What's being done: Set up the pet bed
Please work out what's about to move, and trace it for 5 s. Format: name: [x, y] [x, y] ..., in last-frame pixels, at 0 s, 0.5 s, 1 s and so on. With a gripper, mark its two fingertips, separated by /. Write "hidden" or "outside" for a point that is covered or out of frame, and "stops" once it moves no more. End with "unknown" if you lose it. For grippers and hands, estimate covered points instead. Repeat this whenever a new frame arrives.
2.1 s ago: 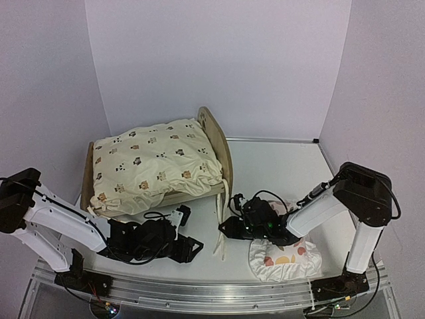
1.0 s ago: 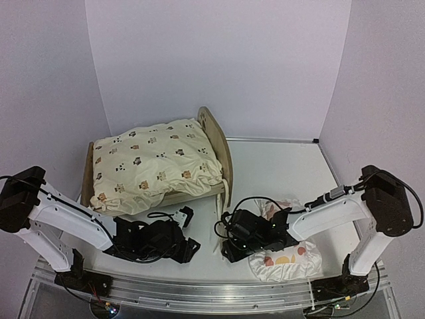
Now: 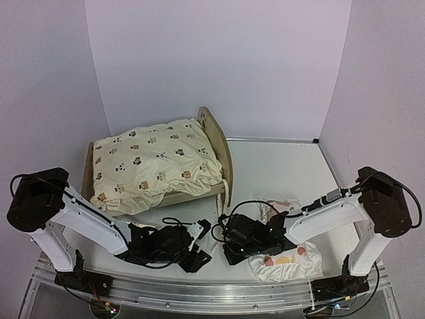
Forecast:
robot's left gripper: [198, 249]/[210, 258] [214, 250]/[215, 250] [213, 249]/[213, 249] [202, 240]/[213, 251] [205, 221]/[214, 233] [212, 217]/[219, 230] [221, 218]/[225, 226] [223, 218]/[223, 218] [220, 222]/[220, 222] stops
robot's right gripper: [227, 252]/[227, 252] [232, 250]/[232, 250] [232, 241]/[232, 241] [228, 230]/[228, 230] [224, 226]/[224, 226] [223, 226]/[223, 226] [223, 224]/[223, 224] [224, 220]/[225, 220] [233, 206]/[247, 204] [222, 204]/[231, 203] [219, 201]/[226, 200]

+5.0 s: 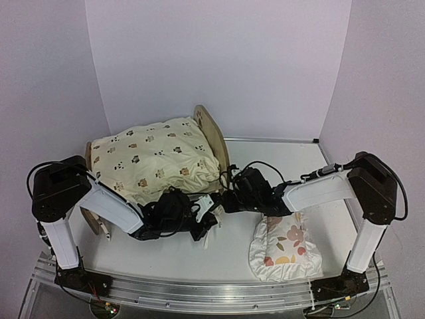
robot's left gripper: [219, 220]/[219, 220] [219, 218]/[219, 218] [221, 201]/[221, 201] [219, 208]/[219, 208] [213, 208]/[213, 208] [211, 204]/[211, 204] stops
robot's right gripper: [219, 201]/[226, 200] [222, 202]/[222, 202] [224, 202]/[224, 202] [224, 199]/[224, 199] [226, 197]/[226, 197] [219, 197]/[219, 197] [214, 209]/[223, 207] [226, 194]/[241, 192] [226, 193]/[236, 192] [225, 188]/[228, 188] [225, 186]/[225, 186]

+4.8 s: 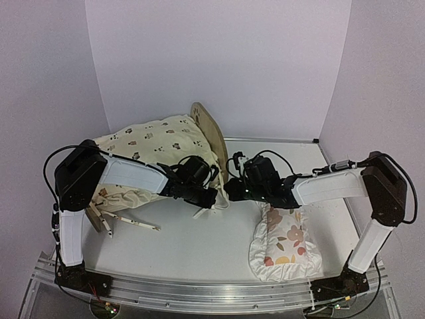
robot's left gripper: [213, 202]/[213, 202] [207, 203]/[213, 205] [198, 207]/[210, 212] [195, 209]/[207, 214] [200, 210]/[202, 211] [201, 213]/[201, 213] [203, 218]/[203, 218] [207, 229]/[207, 229] [208, 238]/[208, 238] [190, 229]/[194, 231] [172, 217]/[190, 225]
robot's right gripper: [225, 187]/[227, 187] [225, 186]/[225, 186] [226, 186]/[226, 186] [227, 185]/[227, 185] [227, 185]/[227, 185] [229, 178]/[229, 178] [231, 127]/[231, 127] [235, 125]/[235, 125] [233, 124]/[233, 124] [263, 157]/[267, 158] [273, 190]/[296, 194]

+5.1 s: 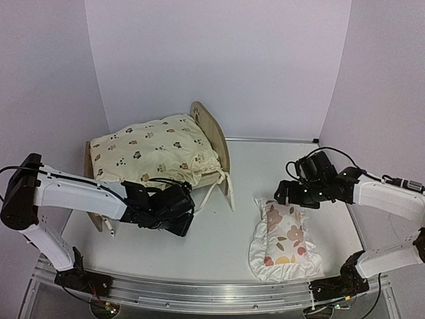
white ruffled floral pillow: [284, 241] [284, 243] [257, 201] [229, 159] [205, 147] [182, 138] stops
robot's left gripper: [171, 216]/[189, 224] [160, 213]/[181, 221] [158, 207]/[179, 215] [149, 199]/[171, 206] [146, 201]/[168, 208] [149, 203]/[170, 211] [150, 205]/[170, 213] [151, 207]/[171, 216] [149, 208]/[170, 217] [147, 210]/[169, 220] [145, 212]/[171, 225]
robot's right gripper: [275, 196]/[299, 200] [275, 215]/[293, 217] [270, 209]/[272, 209] [225, 132]/[226, 132] [184, 119]/[185, 119] [177, 117]/[178, 117] [173, 115]/[194, 103] [188, 120]/[214, 109] [236, 169]/[262, 163] [265, 204]/[290, 199] [268, 207]/[292, 203]

